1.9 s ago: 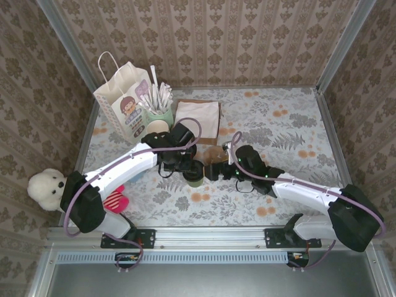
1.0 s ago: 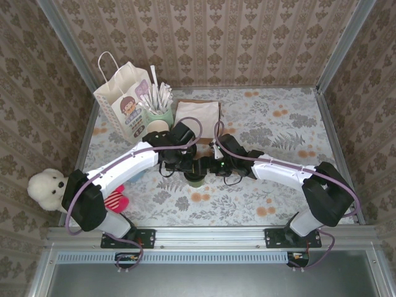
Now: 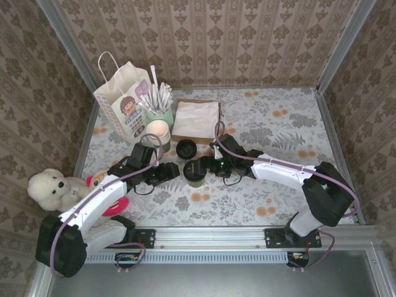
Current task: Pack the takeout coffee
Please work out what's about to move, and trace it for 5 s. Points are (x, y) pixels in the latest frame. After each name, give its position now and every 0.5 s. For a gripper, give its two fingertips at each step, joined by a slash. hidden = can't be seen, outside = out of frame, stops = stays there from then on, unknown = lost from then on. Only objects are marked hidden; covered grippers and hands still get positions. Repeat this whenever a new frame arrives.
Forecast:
robot's left gripper: (168, 177)/(178, 173) (174, 174)/(181, 168) (177, 175)/(182, 170) (178, 175)/(182, 171) (182, 171)/(183, 171) (178, 172)/(181, 170) (174, 170)/(180, 167) (157, 178)/(175, 169) stops
robot's right gripper: (195, 170)/(211, 172) (193, 170)/(209, 172) (193, 170)/(209, 172) (192, 170)/(208, 172) (191, 170)/(208, 172) (190, 169)/(207, 170) (190, 169)/(207, 171) (194, 165)/(211, 167) (206, 168)/(223, 173) (202, 170)/(218, 175) (202, 166)/(219, 169)

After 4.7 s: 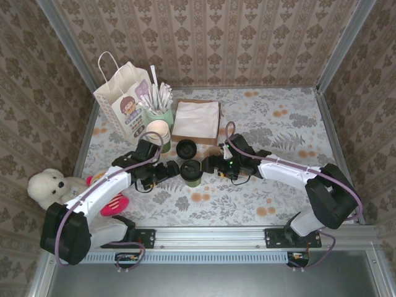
green coffee cup with black lid: (192, 173) (192, 173) (192, 173) (192, 174) (192, 174) (192, 175) (193, 176) (194, 176) (216, 155) (233, 134) (232, 114)
robot's left gripper: (158, 182)/(176, 174) (150, 181)/(169, 171) (151, 182)/(170, 170) (154, 182)/(172, 171) (156, 183)/(174, 172) (157, 183)/(174, 172) (159, 184)/(176, 173) (158, 184)/(176, 173) (158, 167)/(176, 158) (154, 153)/(171, 150) (147, 155)/(164, 153)
robot's right gripper: (202, 170)/(218, 174) (196, 165)/(215, 166) (185, 164)/(206, 163) (181, 171)/(203, 166) (181, 175)/(203, 169) (180, 176)/(202, 170) (182, 178)/(203, 170) (184, 179)/(203, 171) (201, 168)/(219, 162) (229, 131)/(248, 130) (222, 111)/(239, 110)

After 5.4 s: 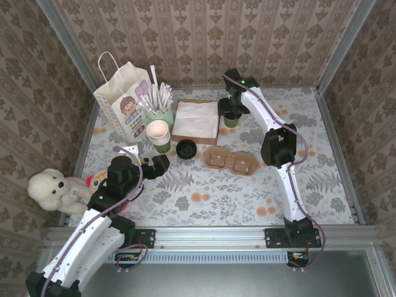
white printed paper bag: (126, 102) (126, 102) (126, 102) (126, 102) (126, 102) (126, 102) (126, 102) (126, 102) (128, 100) (122, 100) (114, 102)
robot's left gripper: (148, 159)/(166, 156) (146, 160)/(164, 156) (147, 161)/(165, 156) (142, 158)/(160, 151) (122, 130)/(141, 117) (94, 116)/(109, 95) (93, 107)/(103, 90) (100, 107)/(108, 96) (107, 101)/(107, 101) (103, 100)/(103, 100) (87, 92)/(87, 92)
robot's right gripper: (224, 113)/(240, 112) (221, 111)/(239, 111) (219, 110)/(239, 110) (222, 100)/(243, 101) (231, 115)/(254, 115) (250, 135)/(272, 139) (251, 135)/(273, 139) (253, 134)/(275, 139) stops

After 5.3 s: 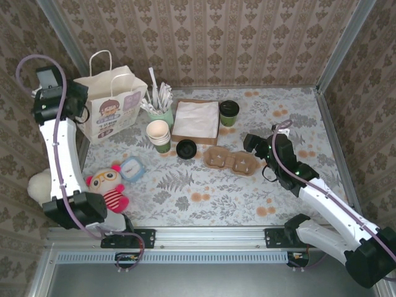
white printed paper bag: (110, 103) (111, 128) (113, 155) (124, 161) (147, 170) (169, 163) (181, 163) (189, 162) (195, 153) stops
brown cardboard cup carrier: (230, 161) (230, 161) (230, 161) (230, 161) (230, 161) (230, 161) (230, 161) (235, 161) (248, 160) stops
white wrapped straw: (155, 87) (146, 92) (136, 96) stops
robot's left gripper: (80, 95)/(80, 95) (68, 118)/(68, 118) (82, 151)/(82, 151) (102, 157)/(102, 157) (117, 159)/(117, 159) (143, 160)/(143, 160) (153, 159)/(153, 159) (167, 153)/(167, 153) (156, 148)/(177, 143) (129, 145)/(154, 139) (141, 121)/(164, 122)
robot's right gripper: (250, 137)/(271, 143) (244, 137)/(265, 143) (238, 143)/(259, 148) (233, 144)/(253, 150) (230, 143)/(250, 149) (228, 147)/(248, 152) (224, 158)/(243, 161) (234, 162)/(247, 164) (243, 157)/(259, 157) (241, 157)/(256, 159) (244, 159)/(253, 160)

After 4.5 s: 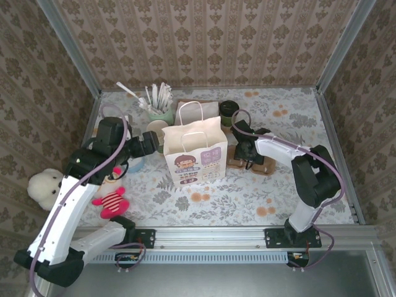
brown cardboard cup carrier: (249, 160) (247, 160) (252, 150) (257, 139) (262, 128) (238, 116) (210, 119) (203, 128) (207, 138) (208, 142) (208, 141)
robot's left gripper: (129, 144)/(153, 139) (142, 120)/(165, 121) (160, 106)/(180, 116) (168, 102)/(185, 114) (181, 104)/(188, 111) (196, 112)/(196, 112) (195, 113)/(195, 113) (190, 110)/(190, 110) (191, 110)/(192, 110) (187, 109)/(192, 109) (168, 121)/(177, 128)
robot's right gripper: (241, 157)/(256, 159) (244, 159)/(253, 160) (252, 160)/(260, 161) (264, 153)/(272, 154) (263, 126)/(271, 128) (238, 111)/(244, 113) (207, 115)/(212, 116) (202, 129)/(207, 130) (204, 138)/(210, 139) (205, 143)/(212, 144) (205, 142)/(212, 143)

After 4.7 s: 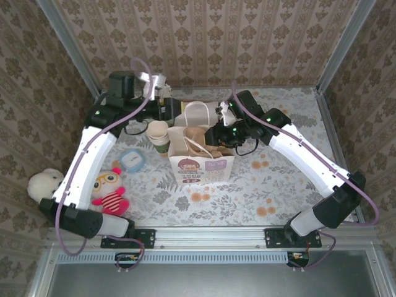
white printed paper bag: (201, 155) (203, 156) (205, 158) (208, 159) (212, 160) (216, 161) (215, 160) (214, 156) stops
brown cardboard cup carrier: (207, 142) (209, 141) (210, 139) (211, 140) (212, 144) (213, 148) (211, 148) (209, 152) (208, 155) stops
robot's left gripper: (174, 106)/(184, 107) (173, 126)/(181, 137) (191, 137)/(192, 143) (203, 156)/(203, 157) (208, 136)/(212, 157) (190, 101)/(203, 116) (202, 110)/(204, 111) (196, 104)/(196, 104) (199, 103)/(199, 103) (190, 106)/(200, 113) (196, 129)/(201, 146)
robot's right gripper: (205, 143)/(212, 144) (205, 142)/(212, 143) (207, 140)/(214, 141) (213, 136)/(220, 138) (213, 145)/(221, 145) (214, 146)/(222, 146) (213, 145)/(221, 144) (212, 151)/(220, 150) (210, 160)/(218, 158) stops

